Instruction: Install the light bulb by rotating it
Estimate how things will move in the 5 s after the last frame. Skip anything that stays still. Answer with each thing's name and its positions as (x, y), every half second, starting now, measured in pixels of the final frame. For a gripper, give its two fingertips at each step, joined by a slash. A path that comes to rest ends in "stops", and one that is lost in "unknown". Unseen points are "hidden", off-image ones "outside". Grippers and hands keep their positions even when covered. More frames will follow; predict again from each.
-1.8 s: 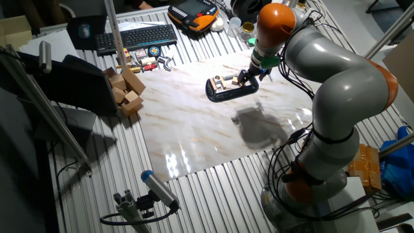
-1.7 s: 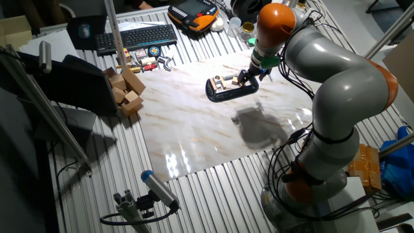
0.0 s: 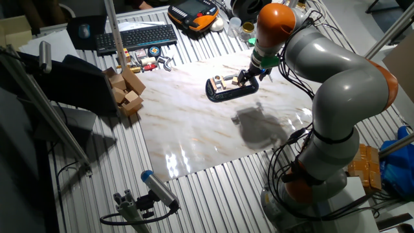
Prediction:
gripper: (243, 84)/(259, 80) (243, 84)/(259, 80) (243, 84)/(259, 80) (244, 85)/(257, 81) (247, 84)/(253, 83) (250, 84)/(250, 84) (249, 84)/(249, 84) (248, 83)/(248, 83) (248, 77)/(248, 77) stops

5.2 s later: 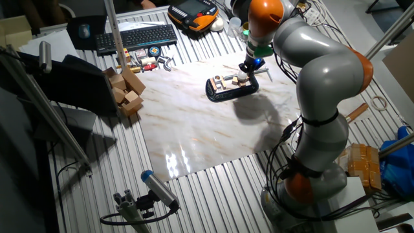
gripper: (248, 76)/(248, 76) (247, 76)/(247, 76) (247, 76)/(247, 76) (247, 76)/(247, 76) (247, 73)/(247, 73) (246, 70)/(246, 70) (246, 67)/(246, 67) stops

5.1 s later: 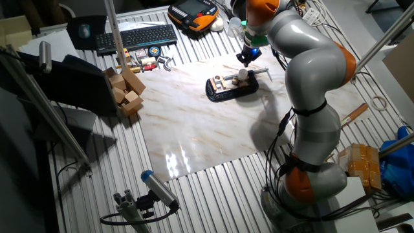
gripper: (245, 66)/(245, 66) (244, 67)/(244, 67) (242, 68)/(247, 67) (240, 69)/(249, 67) (240, 70)/(249, 68) (240, 71)/(248, 70) (240, 72)/(249, 70) (240, 72)/(248, 71) stops

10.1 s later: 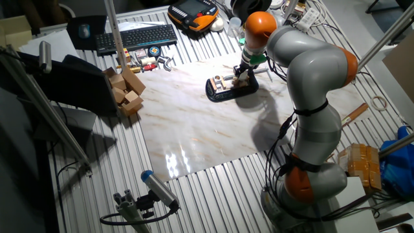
white light bulb: (243, 76) (243, 76) (243, 75) (244, 75) (242, 74) (241, 72) (238, 71) (235, 71) (233, 72) (231, 73) (230, 74)
gripper: (237, 77)/(247, 74) (238, 77)/(246, 74) (238, 76)/(246, 74) (239, 76)/(246, 74) (239, 74)/(246, 72) (238, 72)/(245, 70) (235, 71)/(242, 69) (230, 71)/(238, 70) (228, 72)/(236, 70) (227, 72)/(235, 70) (224, 73)/(232, 72)

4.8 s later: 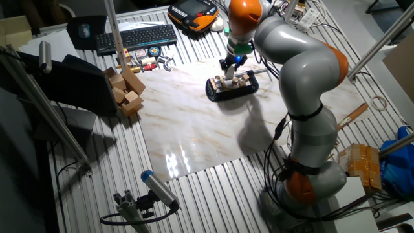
white light bulb: (230, 73) (229, 74) (229, 74) (228, 74) (227, 74) (223, 73) (222, 73) stops
gripper: (225, 73)/(233, 71) (224, 74)/(232, 72) (224, 74)/(232, 72) (224, 74)/(232, 72) (223, 73)/(231, 72) (218, 73)/(226, 71) (215, 72)/(223, 70) stops

